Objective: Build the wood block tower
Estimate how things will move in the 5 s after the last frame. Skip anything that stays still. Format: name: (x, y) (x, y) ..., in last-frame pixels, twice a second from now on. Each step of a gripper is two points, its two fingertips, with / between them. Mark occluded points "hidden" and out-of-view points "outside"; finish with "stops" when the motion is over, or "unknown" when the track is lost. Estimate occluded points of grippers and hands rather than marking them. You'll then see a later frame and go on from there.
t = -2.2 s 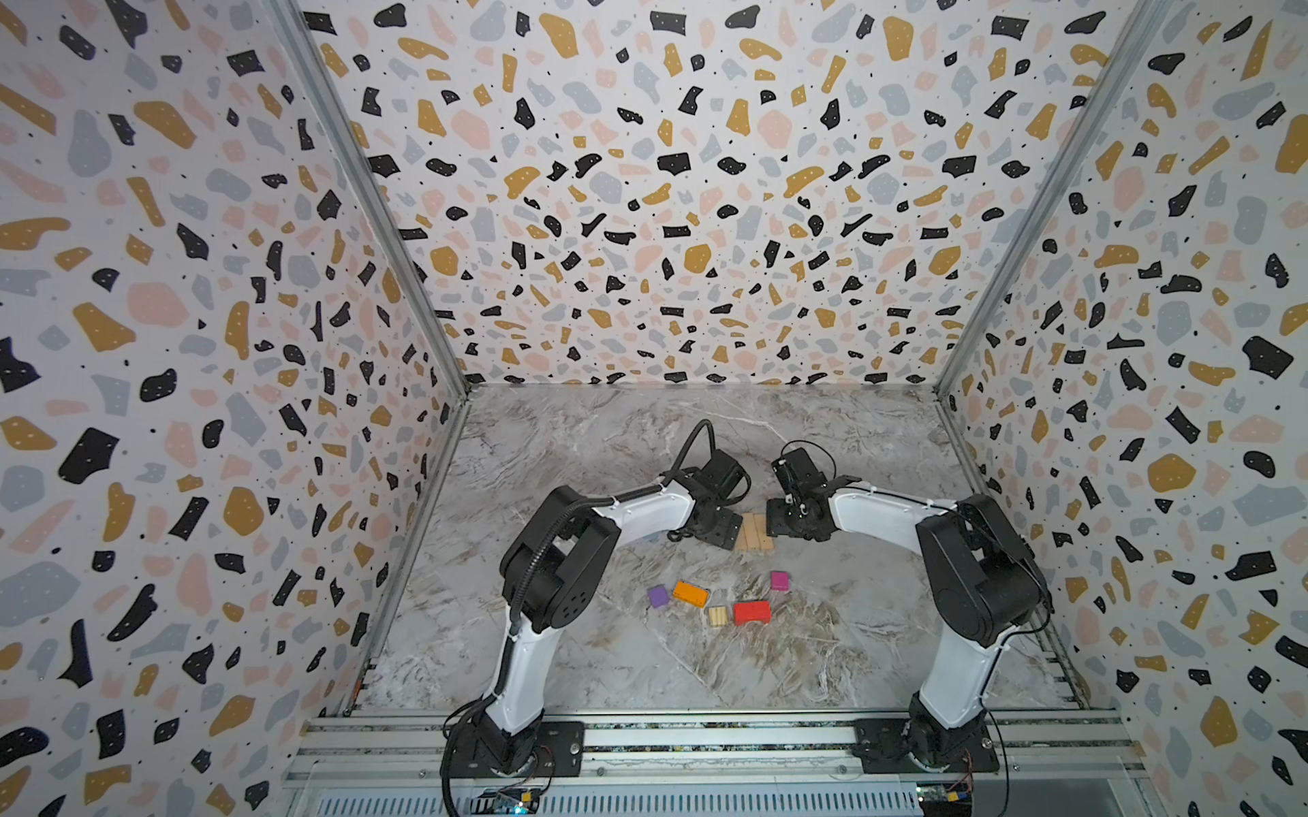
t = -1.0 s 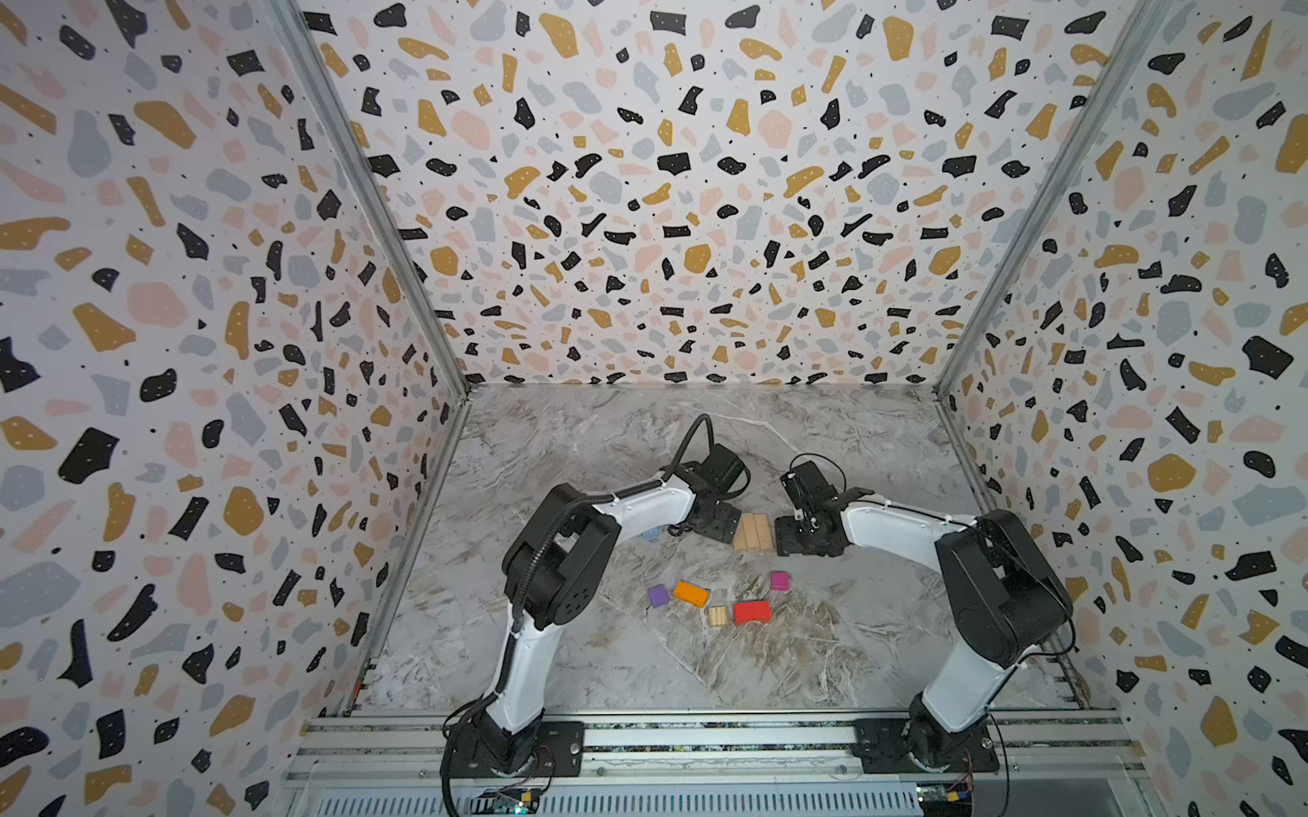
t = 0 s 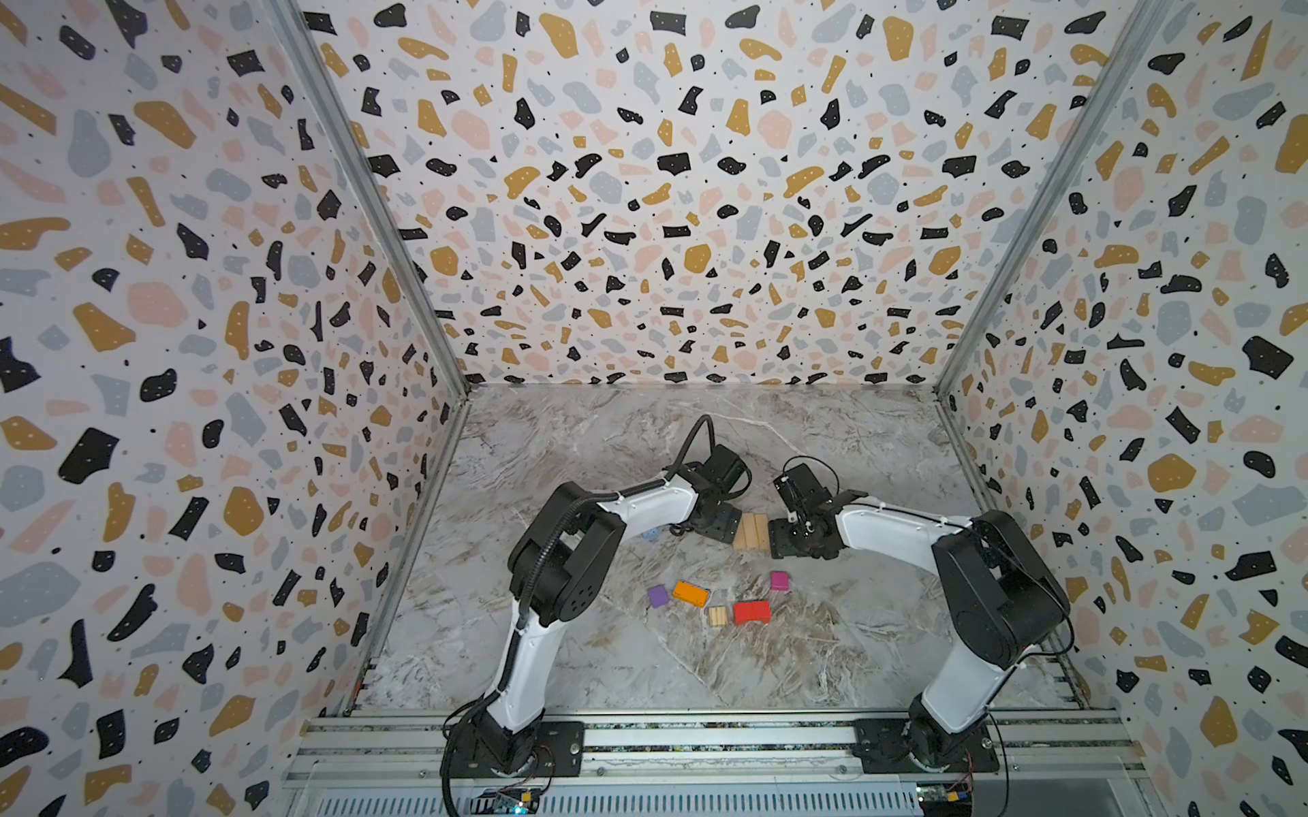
left gripper: (732, 531)/(736, 521) (732, 531)/(736, 521) (732, 529)/(736, 519) (711, 521)/(715, 506) (687, 518)/(690, 497) (663, 530)/(666, 507) (640, 541)/(642, 517) stops
right gripper: (773, 547)/(773, 537) (773, 547)/(773, 537) (778, 535)/(778, 525) (772, 535)/(770, 516) (759, 547)/(754, 521) (733, 585)/(722, 560) (707, 623)/(691, 598) (699, 618)/(684, 596) (701, 605)/(688, 582) (696, 598)/(687, 573) (682, 597)/(674, 572)

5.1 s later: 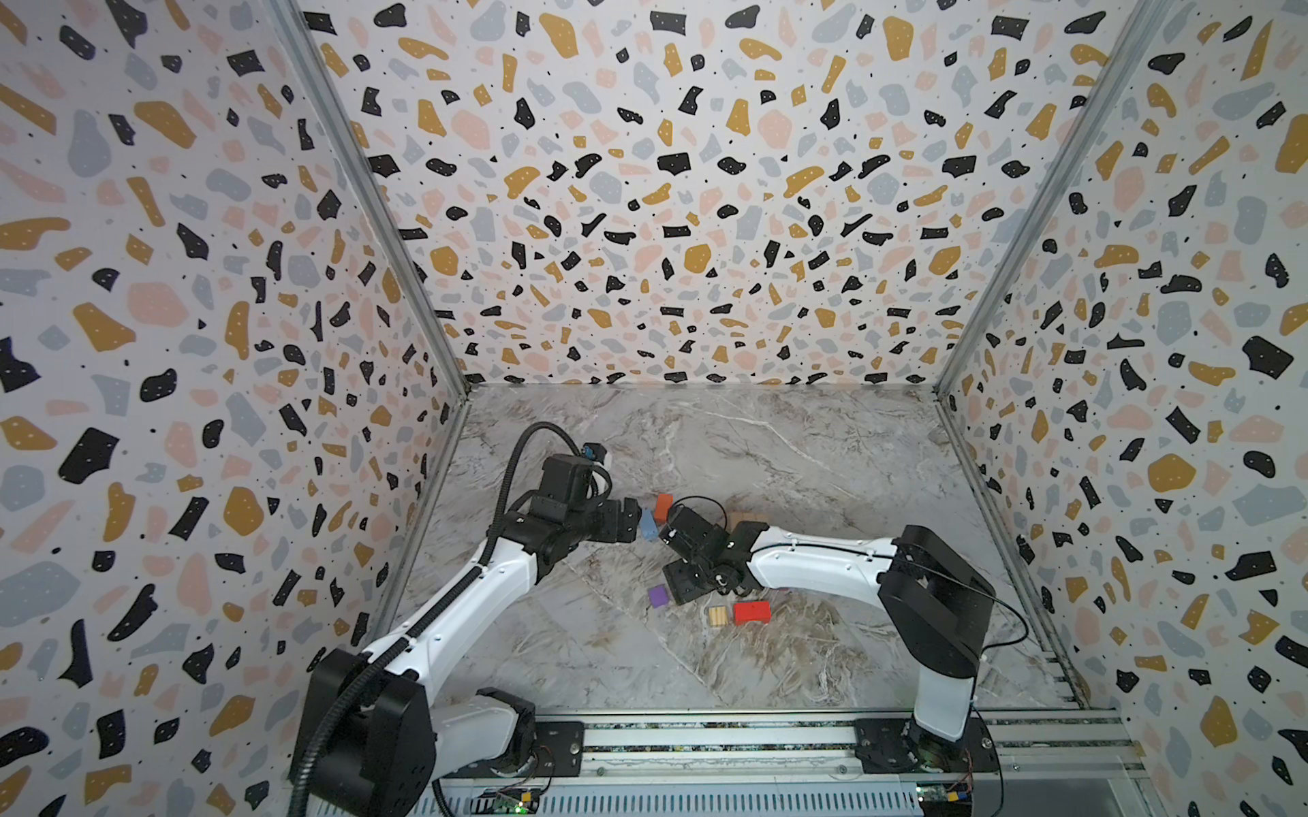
left gripper: (634, 535)/(638, 511) (634, 535)/(638, 511) (634, 535)/(638, 511) (651, 529)/(652, 516) (669, 530)/(669, 525) stops
right gripper: (681, 596)/(672, 572) (681, 598)/(672, 574) (682, 595)/(675, 577) (698, 560)/(695, 544) (728, 525)/(727, 509) (742, 518)/(742, 502) (740, 524)/(740, 508) stops

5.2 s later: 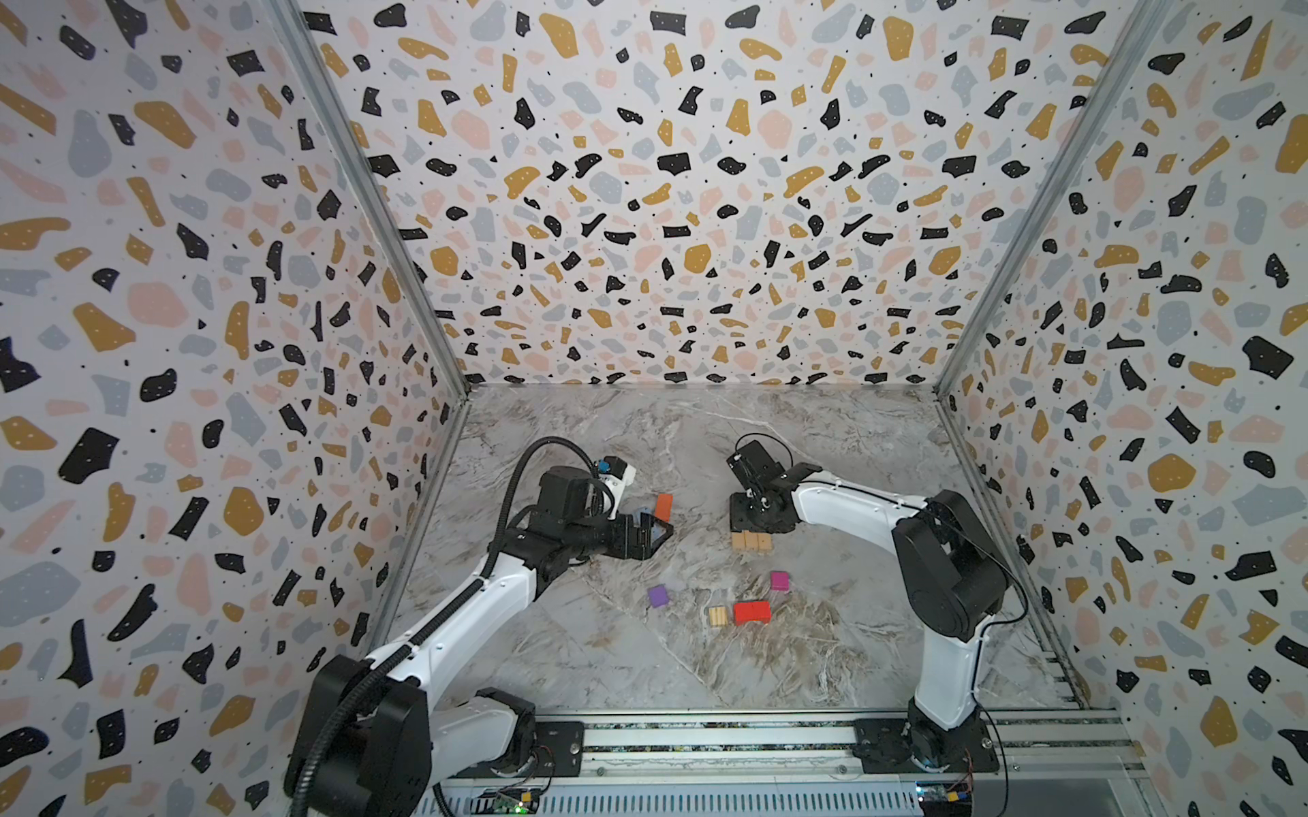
left gripper: (672, 531)/(672, 527) (672, 531)/(672, 527) (672, 531)/(672, 527) (672, 531)/(672, 527) (664, 525)/(664, 521) (654, 518)/(654, 514) (631, 504)/(631, 500) (625, 500)/(625, 496) (617, 498)/(617, 494) stops
right gripper: (738, 529)/(738, 513) (738, 531)/(738, 513) (736, 532)/(736, 511) (734, 533)/(734, 509) (723, 531)/(722, 505) (710, 528)/(708, 501) (673, 534)/(669, 507) (653, 545)/(645, 520) (647, 545)/(639, 522) (646, 542)/(639, 524) (670, 561)/(662, 547)

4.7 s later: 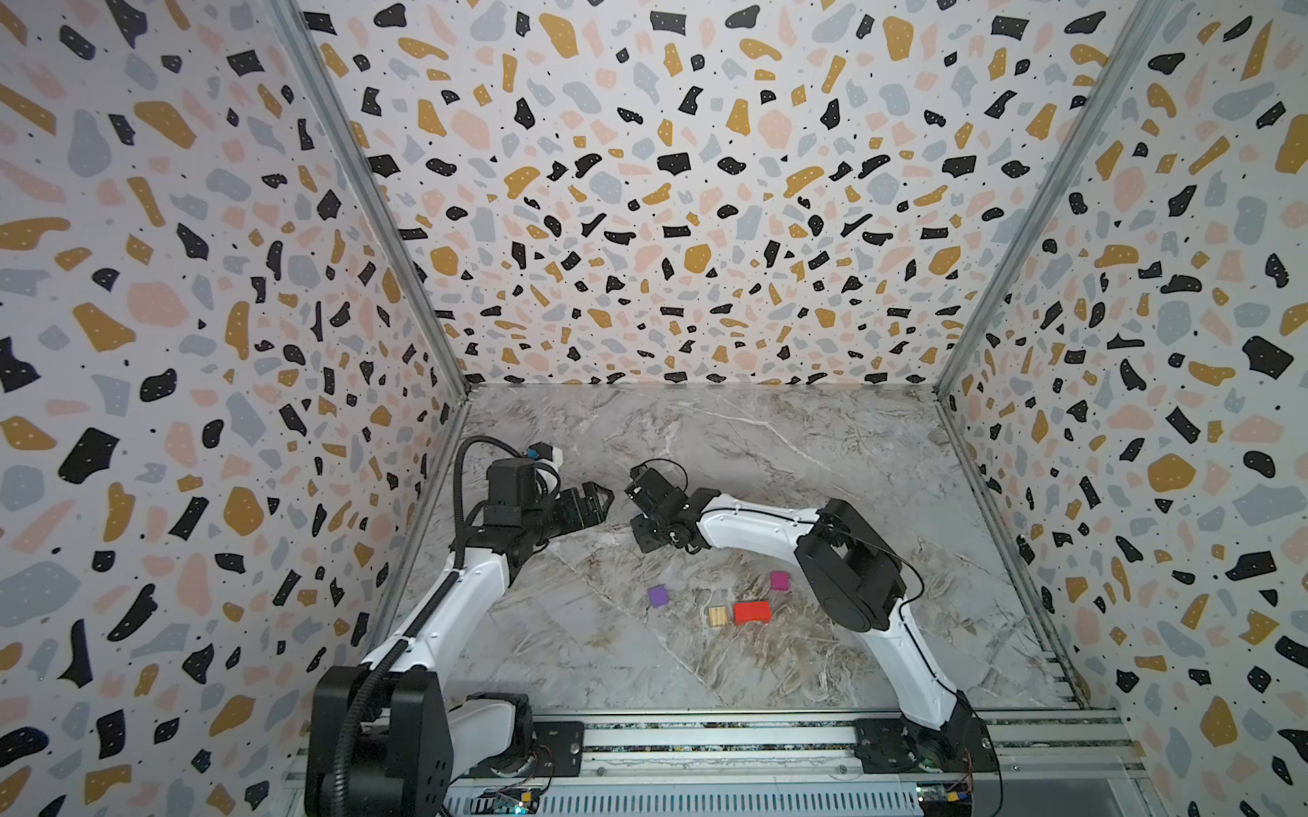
left gripper: (613, 496)/(613, 492) (614, 498)/(614, 494) (624, 502)/(624, 497) (641, 504)/(641, 500) stops
right gripper: (646, 541)/(640, 527) (679, 569)/(677, 555) (695, 582)/(705, 568) (695, 582)/(705, 568) (695, 582)/(705, 568) (702, 586)/(710, 568) (701, 588)/(705, 566) (699, 590)/(696, 564) (689, 587)/(689, 561) stops

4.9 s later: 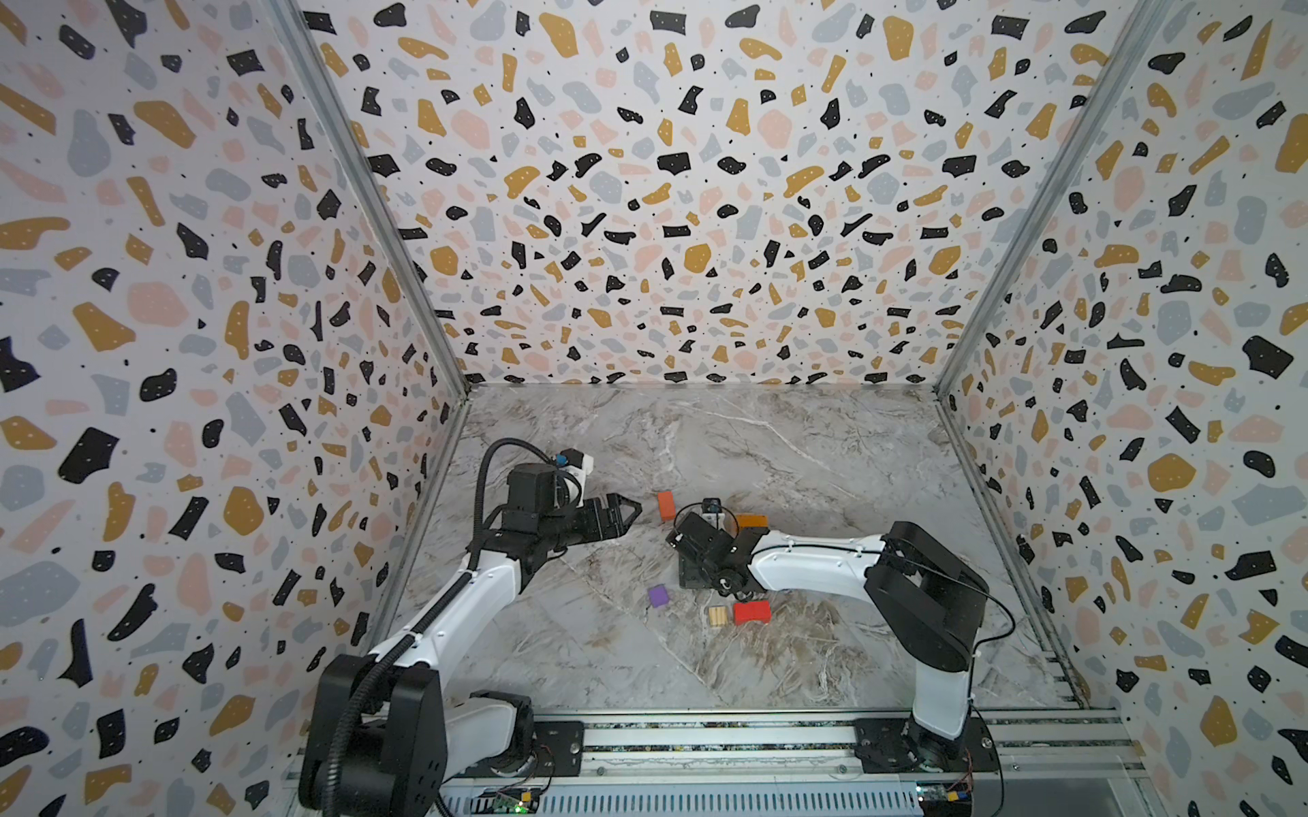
right gripper: (685, 580)/(687, 558) (681, 576)/(683, 556) (681, 574)/(683, 558) (686, 575)/(688, 558) (702, 568)/(704, 552) (727, 553)/(729, 537) (744, 541)/(746, 525) stops

